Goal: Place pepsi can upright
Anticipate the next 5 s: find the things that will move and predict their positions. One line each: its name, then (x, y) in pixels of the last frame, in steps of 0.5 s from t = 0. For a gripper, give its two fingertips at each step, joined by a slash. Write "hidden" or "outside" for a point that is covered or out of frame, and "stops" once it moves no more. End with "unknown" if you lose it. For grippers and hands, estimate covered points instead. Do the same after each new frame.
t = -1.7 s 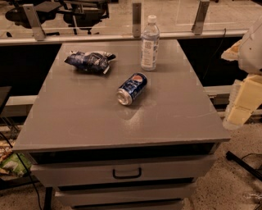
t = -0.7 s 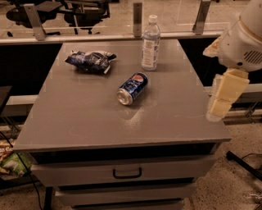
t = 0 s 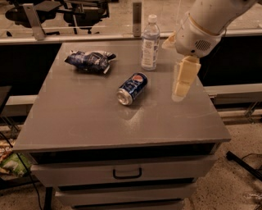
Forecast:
blue pepsi can: (132, 89) (132, 89) (132, 89) (132, 89) (132, 89) (132, 89) (132, 89) (133, 86) (136, 79) (137, 74) (136, 74)
robot gripper with yellow fingers: (163, 46)/(176, 99) (143, 49)/(160, 96) (129, 53)/(155, 96) (120, 60)/(156, 97) (114, 68)/(157, 97) (113, 75)/(156, 98) (118, 81)/(148, 97) (123, 81)/(143, 93) (124, 75)/(147, 85) (124, 69)/(149, 80) (123, 69)/(147, 80)

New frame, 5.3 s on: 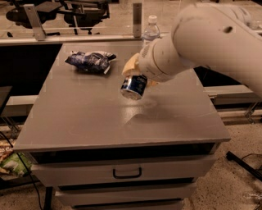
blue pepsi can: (136, 80) (136, 74) (135, 72) (130, 64) (126, 60) (123, 62) (120, 63) (119, 67) (118, 71) (116, 75) (115, 78)
robot gripper with yellow fingers: (124, 74)/(147, 84) (123, 68)/(145, 79) (122, 67)/(145, 77) (117, 63)/(138, 66) (113, 61)/(133, 59) (111, 63)/(130, 60) (108, 65)/(126, 60) (107, 70)/(126, 62) (106, 74)/(125, 64) (106, 79)/(124, 68) (104, 83)/(123, 71)

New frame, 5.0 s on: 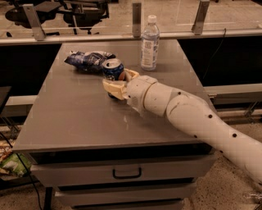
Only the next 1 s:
robot gripper with yellow fingers: (104, 83)/(123, 71) (100, 85)/(124, 70) (93, 91)/(127, 67)

